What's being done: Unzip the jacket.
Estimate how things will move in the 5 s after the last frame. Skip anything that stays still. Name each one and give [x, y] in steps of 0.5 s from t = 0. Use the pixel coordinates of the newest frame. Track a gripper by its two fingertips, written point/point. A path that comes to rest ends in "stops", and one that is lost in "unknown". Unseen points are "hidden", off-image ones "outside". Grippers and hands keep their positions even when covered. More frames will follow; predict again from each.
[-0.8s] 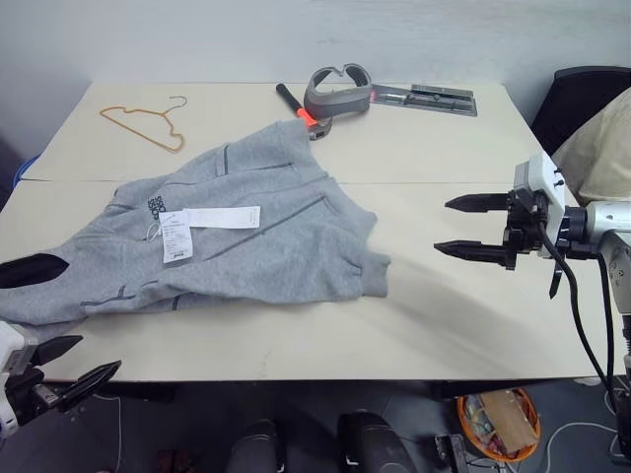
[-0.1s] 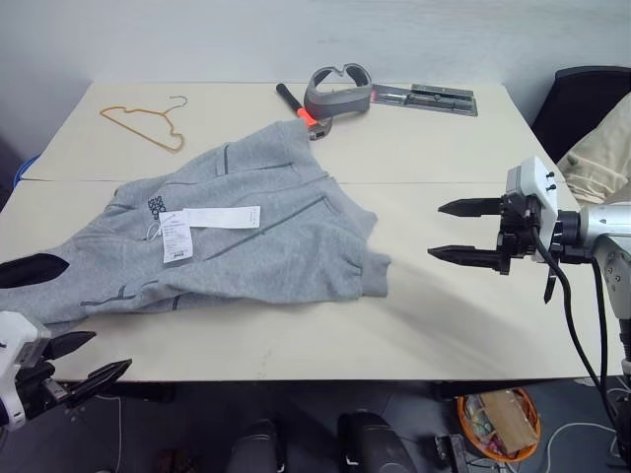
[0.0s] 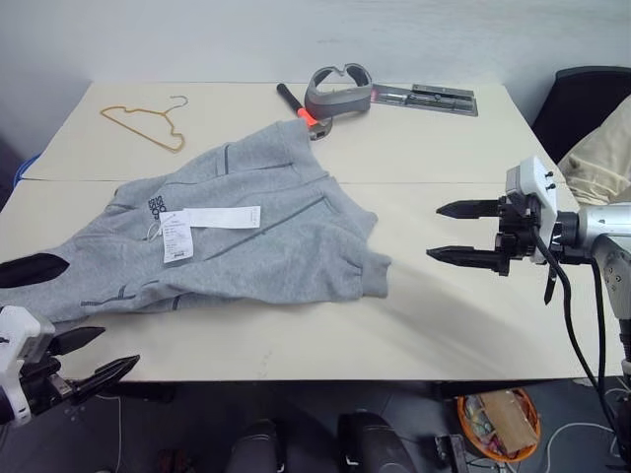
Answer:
grey zip-up hooded jacket: [215, 236] [212, 237] [205, 238] [198, 240] [218, 245] [301, 295] [305, 315] [297, 316] [293, 313] [290, 311] [288, 309]
white paper zipper tags: [203, 226] [199, 227] [192, 229] [185, 231] [206, 236] [298, 282] [308, 312] [306, 317] [306, 317] [305, 316] [302, 310]
left gripper: [106, 329]/[141, 356] [85, 299]/[119, 336] [86, 289]/[114, 330] [93, 303]/[105, 324] [111, 310]/[115, 318] [194, 327]/[193, 334] [199, 344]/[196, 351] [196, 333]/[190, 367] [205, 297]/[197, 350] [228, 284]/[219, 333] [246, 274]/[237, 319]
right gripper: [436, 211]/[426, 252] [400, 220]/[397, 261] [362, 212]/[366, 253] [338, 219]/[342, 239] [365, 235]/[367, 241] [487, 337]/[488, 345] [493, 374]/[494, 382] [466, 321]/[462, 357] [412, 259]/[399, 312] [360, 270]/[343, 315] [323, 268]/[299, 306]

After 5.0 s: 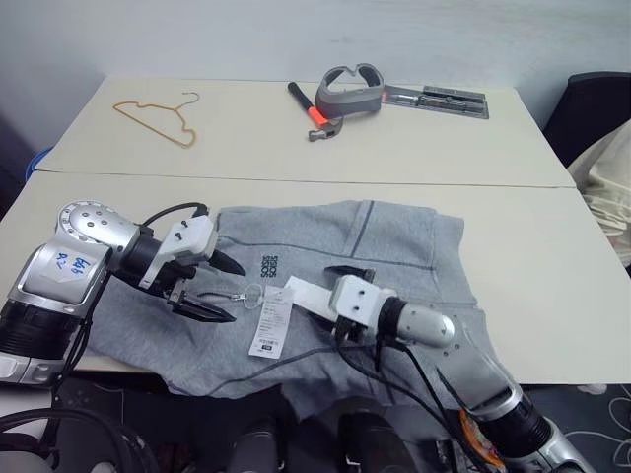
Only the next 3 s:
grey zip-up hooded jacket: [288, 309] [288, 309] [292, 307] [298, 310] [303, 308] [299, 305] [300, 304]
white paper zipper tags: [302, 310] [303, 294] [304, 286] [437, 275] [557, 252] [539, 258] [504, 273]
left gripper: [246, 274]/[237, 319] [253, 278]/[243, 321] [261, 284]/[253, 324] [263, 273]/[260, 312] [261, 268]/[260, 307] [253, 270]/[252, 308] [237, 268]/[235, 306]
right gripper: [323, 268]/[299, 306] [330, 271]/[328, 285] [339, 267]/[338, 271] [470, 266]/[468, 272] outside [521, 243]/[507, 253] [529, 244]/[510, 260]

